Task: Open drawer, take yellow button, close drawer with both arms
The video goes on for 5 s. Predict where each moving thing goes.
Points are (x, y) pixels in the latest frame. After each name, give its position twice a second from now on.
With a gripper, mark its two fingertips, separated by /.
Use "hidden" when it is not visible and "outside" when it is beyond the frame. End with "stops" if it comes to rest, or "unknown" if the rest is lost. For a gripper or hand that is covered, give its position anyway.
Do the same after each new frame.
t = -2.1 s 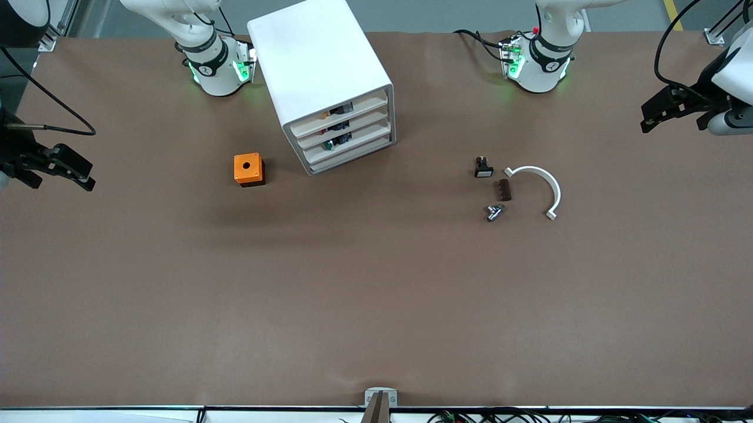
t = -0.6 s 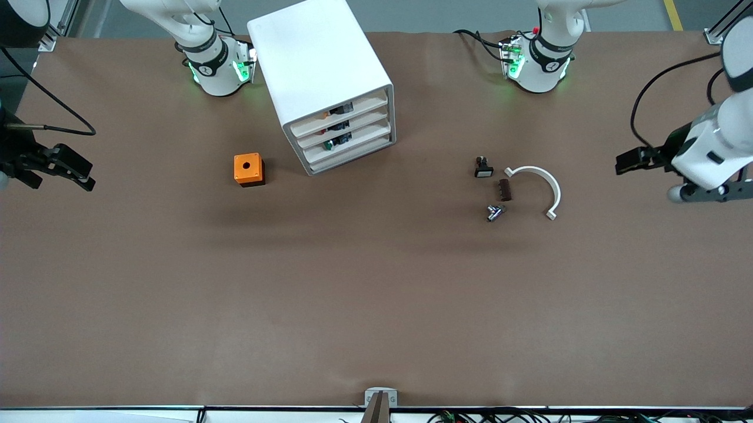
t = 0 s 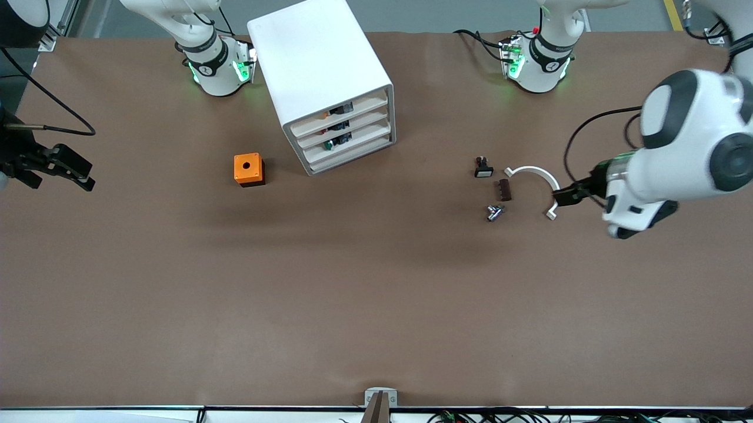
white drawer: (324, 73) (324, 73) (324, 73) (324, 73) (324, 73) (324, 73) (324, 73) (324, 73) (324, 74) (333, 98) (339, 111)
yellow button with black body: (338, 110) (338, 110) (338, 110) (338, 110) (338, 110) (338, 110) (338, 110) (338, 110) (338, 111) (345, 122) (351, 135)
robot's left gripper: (557, 193)/(590, 174) (498, 198)/(523, 170) (464, 182)/(474, 148) (435, 161)/(436, 130) (407, 151)/(405, 128) (382, 130)/(380, 112) (373, 118)/(371, 103) (365, 110)/(364, 100) (362, 106)/(362, 102) (371, 125)/(371, 122) (386, 150)/(386, 146)
robot's right gripper: (42, 185)/(91, 187) (41, 185)/(90, 187) (41, 185)/(90, 187) (41, 185)/(90, 187) (41, 185)/(90, 187) (41, 185)/(90, 187) (41, 185)/(90, 187) (43, 185)/(92, 187) (69, 189)/(118, 188) (113, 195)/(159, 191) (191, 179)/(231, 190)

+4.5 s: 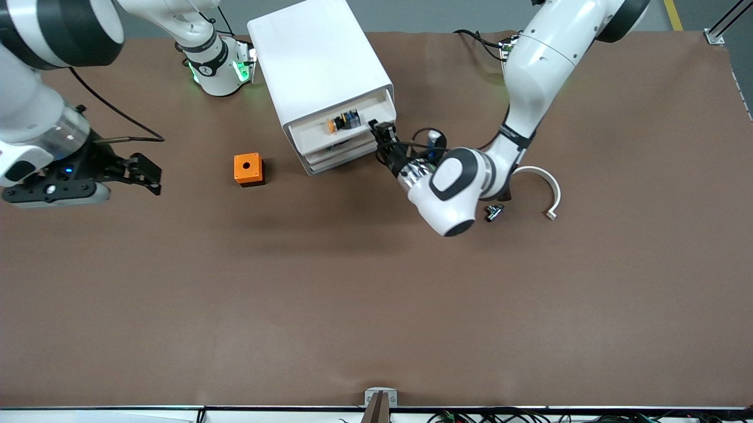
white drawer: (333, 98) (338, 111) (344, 124) (349, 137) stops
yellow button with black body: (345, 121) (351, 135) (357, 149) (364, 162) (364, 162) (364, 162) (362, 165) (310, 187) (254, 209) (197, 234) (186, 250)
robot's left gripper: (370, 124)/(370, 120) (386, 149)/(385, 145) (397, 171)/(396, 158) (425, 198)/(422, 170) (470, 220)/(467, 189) (489, 245)/(486, 211) (485, 259)/(490, 223) (479, 268)/(493, 235) (468, 265)/(486, 235) (429, 243)/(453, 219) (391, 215)/(418, 196)
robot's right gripper: (111, 195)/(158, 191) (188, 180)/(229, 190) (259, 161)/(291, 182) (308, 148)/(334, 173) (343, 142)/(365, 168) (357, 146)/(376, 169) (363, 156)/(371, 166) (337, 169)/(347, 178) (252, 198)/(264, 205) (196, 226)/(208, 231) (172, 255)/(183, 257)

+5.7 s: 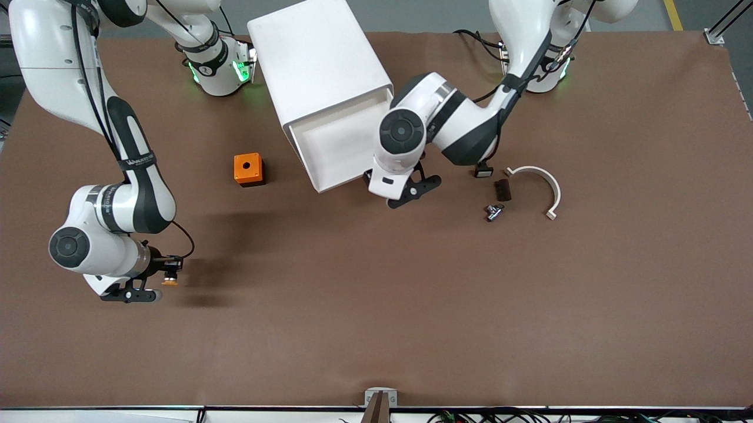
white drawer: (347, 133) (339, 113) (329, 86) (324, 73) stops
robot's left gripper: (377, 178)/(407, 162) (366, 160)/(396, 146) (353, 140)/(383, 128) (351, 134)/(380, 121) (381, 171)/(409, 153) (465, 228)/(493, 202) (576, 244)/(604, 214) (694, 216)/(734, 191) (693, 167)/(740, 152) (650, 136)/(698, 127) (630, 130)/(679, 125)
robot's right gripper: (166, 266)/(178, 267) (175, 266)/(186, 266) (165, 268)/(187, 268) (131, 271)/(167, 269) (100, 249)/(143, 245) (68, 211)/(114, 211) (58, 184)/(104, 188) (55, 172)/(101, 176) stops

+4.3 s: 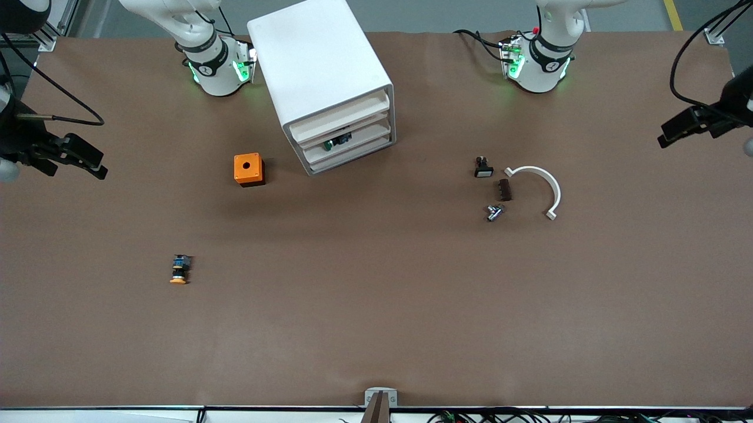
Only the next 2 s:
robot's left gripper: (662, 144)/(709, 134) (632, 131)/(681, 125) (631, 126)/(681, 123) (631, 119)/(683, 116) (634, 118)/(686, 115)

